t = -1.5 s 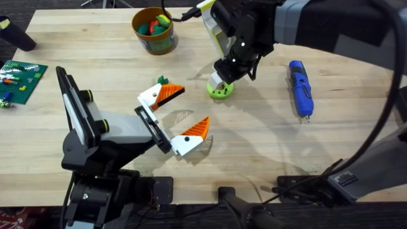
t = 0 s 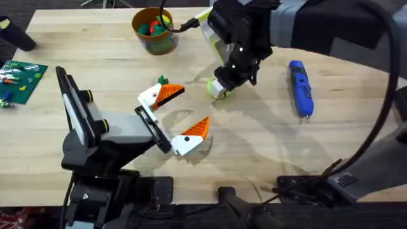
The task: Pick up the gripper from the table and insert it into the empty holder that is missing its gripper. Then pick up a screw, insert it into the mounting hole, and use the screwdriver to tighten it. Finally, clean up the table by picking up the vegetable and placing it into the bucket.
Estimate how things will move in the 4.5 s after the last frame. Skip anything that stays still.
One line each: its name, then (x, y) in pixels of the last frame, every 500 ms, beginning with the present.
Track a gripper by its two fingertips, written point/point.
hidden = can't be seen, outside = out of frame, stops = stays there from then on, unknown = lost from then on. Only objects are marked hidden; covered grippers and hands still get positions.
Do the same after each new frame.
small dark screw: hidden hidden hidden hidden hidden (215, 92) (215, 92) (216, 89) (216, 82) (213, 50)
right gripper: (216, 99)/(224, 96) (215, 100)/(223, 97) (214, 101)/(223, 98) (214, 101)/(223, 98) (216, 99)/(223, 97) (216, 96)/(222, 95) (214, 93)/(221, 92) (215, 90)/(222, 89) (216, 81)/(222, 81) (212, 50)/(220, 48)

